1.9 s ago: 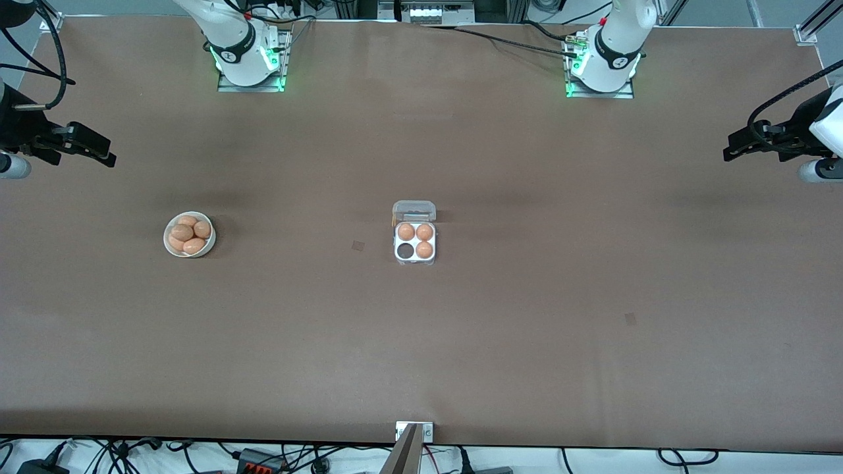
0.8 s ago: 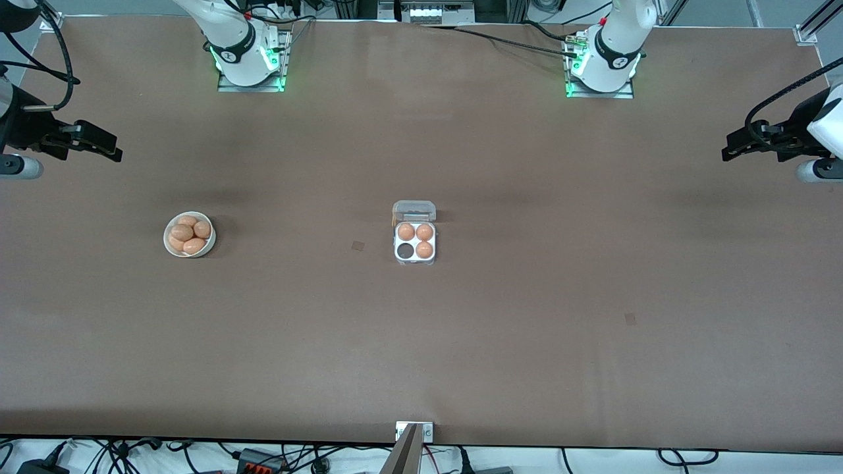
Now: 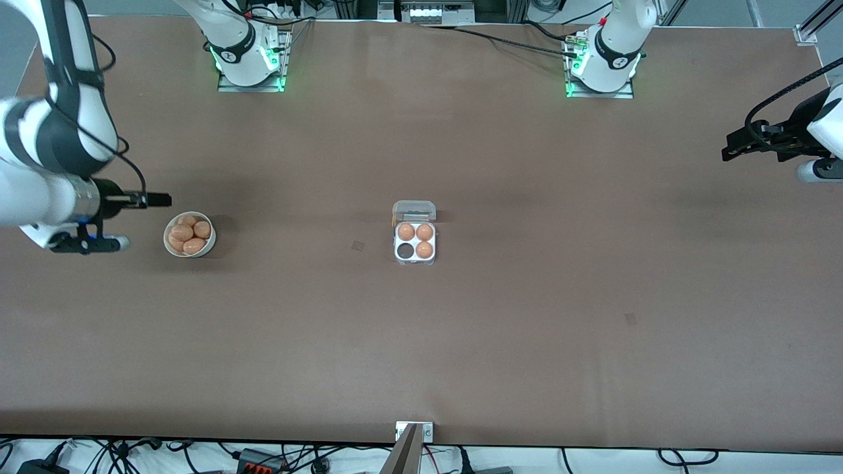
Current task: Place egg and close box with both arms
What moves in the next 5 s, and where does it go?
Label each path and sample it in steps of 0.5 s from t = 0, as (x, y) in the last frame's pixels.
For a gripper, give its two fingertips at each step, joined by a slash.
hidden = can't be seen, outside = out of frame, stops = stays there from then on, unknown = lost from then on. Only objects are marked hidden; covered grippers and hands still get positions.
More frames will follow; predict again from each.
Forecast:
brown egg: (182, 233) (182, 233) (182, 233) (182, 233) (182, 233) (198, 236) (270, 241) (369, 241) (403, 245) stops
robot's right gripper: (128, 202)/(168, 202) (155, 226)/(191, 226) (165, 229)/(200, 228) (170, 233)/(197, 232) (175, 233)/(193, 233) (174, 238)/(193, 236) (261, 241)/(282, 239) (358, 241)/(377, 244) (390, 250)/(407, 252) (397, 244)/(415, 246) (396, 245)/(413, 247)

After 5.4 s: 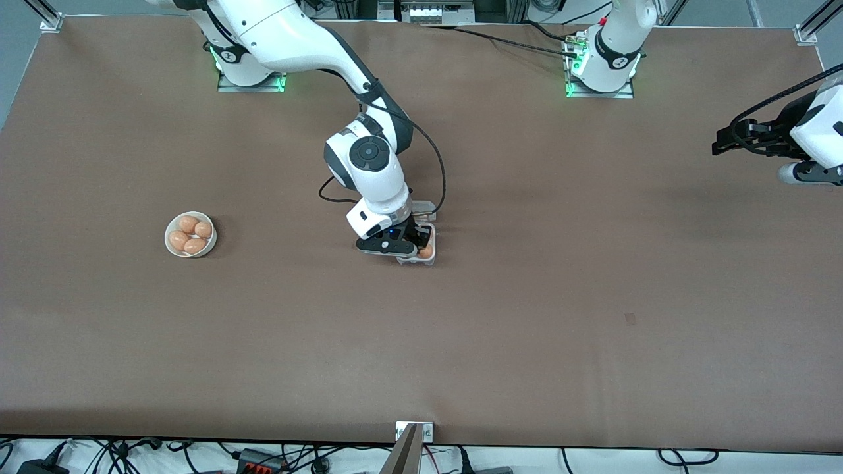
robot's left gripper: (715, 150)/(765, 152) (713, 151)/(763, 153) (713, 151)/(763, 153) (714, 151)/(763, 153) (712, 149)/(761, 151) (703, 145)/(750, 148) (676, 137)/(699, 142) (599, 123)/(623, 129) (514, 130)/(543, 135) (457, 149)/(471, 153) (425, 159)/(428, 160)
robot's right gripper: (399, 249)/(416, 251) (398, 250)/(416, 252) (397, 250)/(416, 252) (387, 248)/(422, 251) (326, 234)/(366, 238) (215, 217)/(263, 212) (90, 166)/(141, 160) (41, 143)/(97, 141) (61, 149)/(114, 149) stops

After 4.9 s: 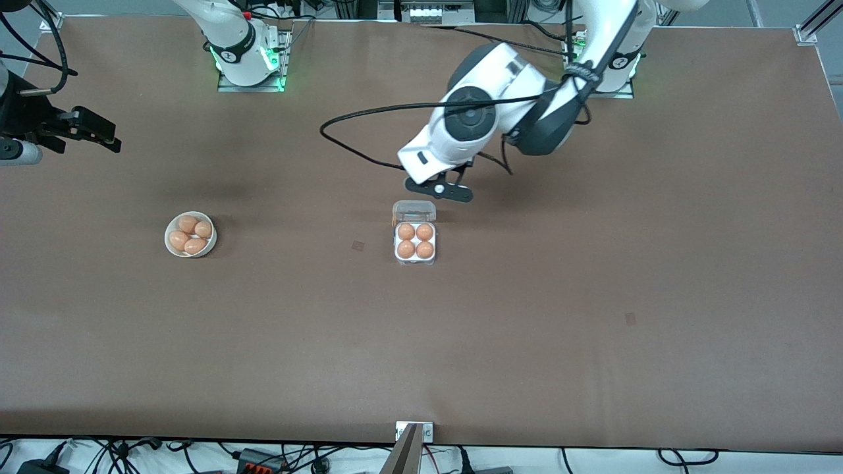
robot's left gripper: (431, 161)/(437, 162) (413, 161)/(414, 161) (411, 164)/(412, 164) (412, 186)/(412, 186) (416, 192)/(416, 192) (408, 203)/(408, 203) (407, 210)/(407, 210) (424, 224)/(433, 225) (480, 220)/(504, 220) (555, 227)/(598, 221) (620, 206)/(667, 201)

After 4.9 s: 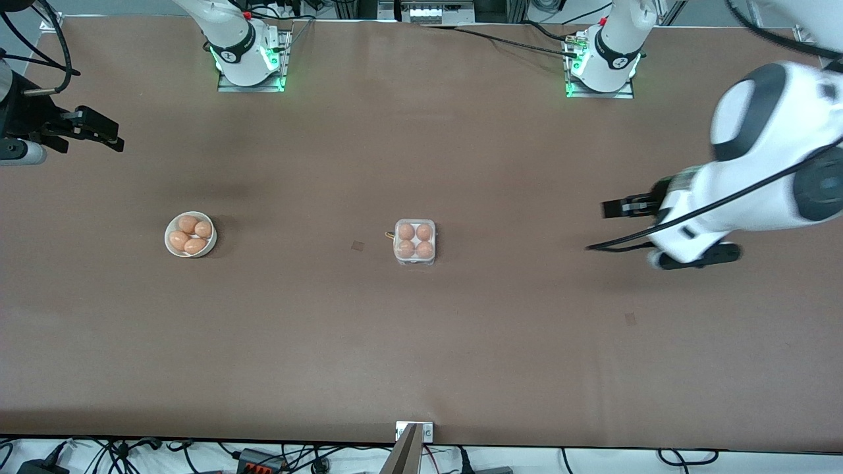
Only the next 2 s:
robot's left gripper: (606, 209)/(653, 203) (657, 184)/(703, 177) (658, 167)/(702, 160) (666, 170)/(712, 163) (677, 173)/(723, 165)

